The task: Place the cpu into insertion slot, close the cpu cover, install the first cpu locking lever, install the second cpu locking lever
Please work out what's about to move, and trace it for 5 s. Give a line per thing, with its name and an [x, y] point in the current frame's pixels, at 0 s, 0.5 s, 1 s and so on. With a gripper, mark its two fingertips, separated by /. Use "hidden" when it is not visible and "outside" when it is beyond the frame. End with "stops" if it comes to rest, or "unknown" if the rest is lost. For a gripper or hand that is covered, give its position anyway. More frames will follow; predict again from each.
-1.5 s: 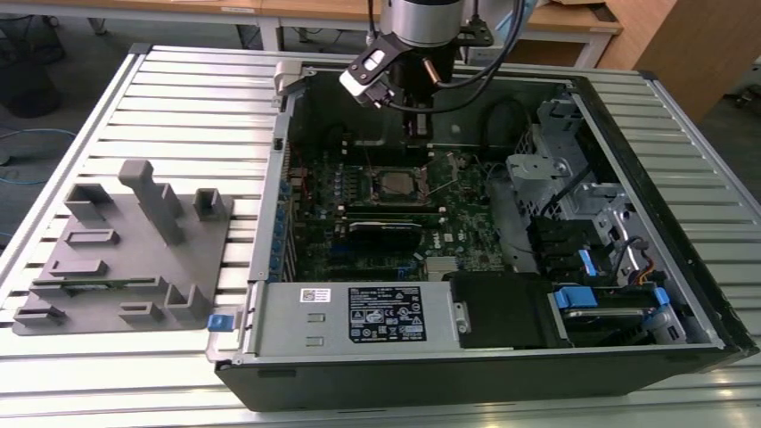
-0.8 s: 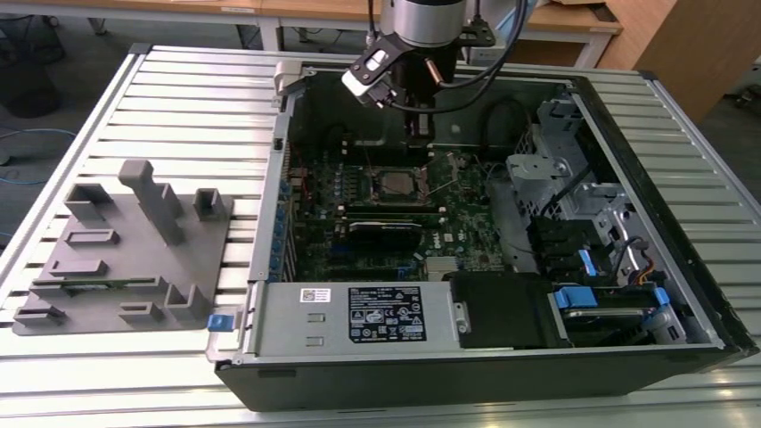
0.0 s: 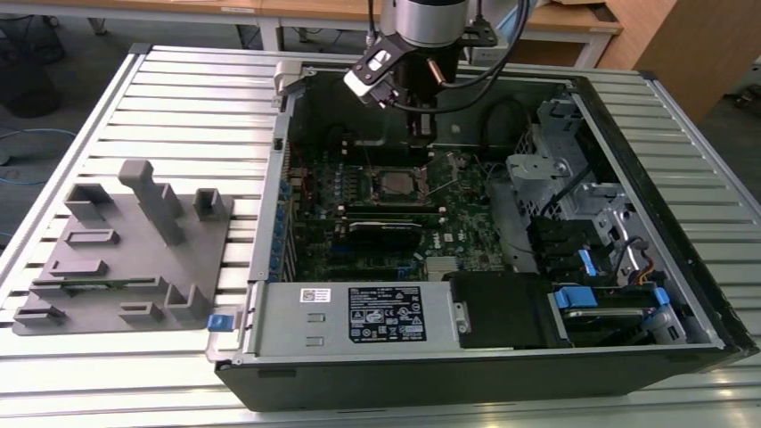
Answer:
gripper: [414, 168]/[414, 167] [415, 168]/[415, 167] [416, 168]/[416, 167] [418, 168]/[418, 167] [419, 168]/[418, 167] [419, 168]/[419, 167] [422, 168]/[422, 167] [426, 167]/[426, 167] [431, 167]/[431, 167] [436, 167]/[435, 167] [440, 167]/[440, 167]

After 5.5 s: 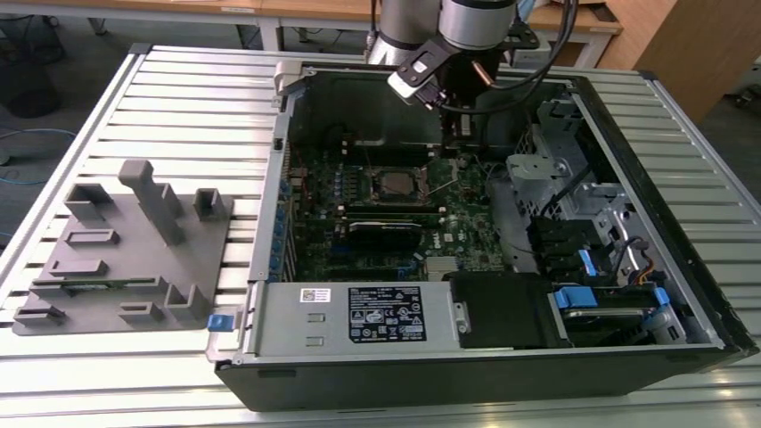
gripper: [445, 167]/[445, 167] [451, 167]/[451, 167] [456, 167]/[456, 167] [461, 167]/[461, 167] [466, 167]/[466, 167] [468, 167]/[468, 167] [468, 167]/[468, 167] [468, 169]/[468, 168] [469, 171]/[469, 170] stops

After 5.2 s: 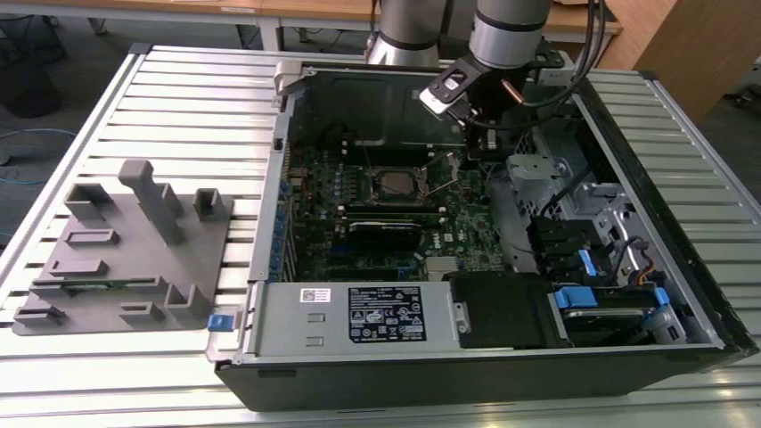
metal CPU socket cover: [441, 174] [441, 174] [441, 174] [441, 174] [440, 173] [439, 172] [435, 171] [430, 170] [424, 169] [412, 172] [402, 177]
gripper: [467, 176]/[467, 176] [467, 178]/[466, 178] [466, 178]/[466, 178] [466, 179]/[466, 178] [464, 178]/[464, 178] [459, 177]/[459, 177] [453, 175]/[453, 175] [446, 173]/[446, 173] [438, 172]/[438, 172] [429, 171]/[429, 171] [425, 171]/[425, 170]

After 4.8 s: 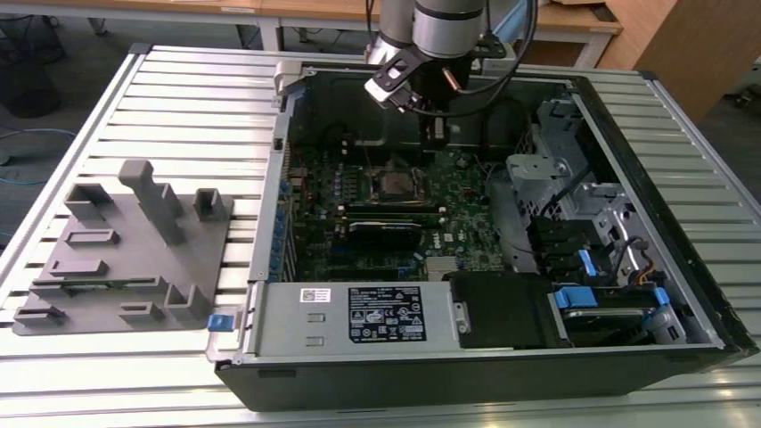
gripper: [425, 171]/[425, 170] [425, 171]/[425, 170] [424, 171]/[424, 170] [421, 171]/[421, 171] [419, 171]/[419, 171] [414, 173]/[414, 172] [410, 175]/[410, 175] [406, 178]/[406, 178] stops

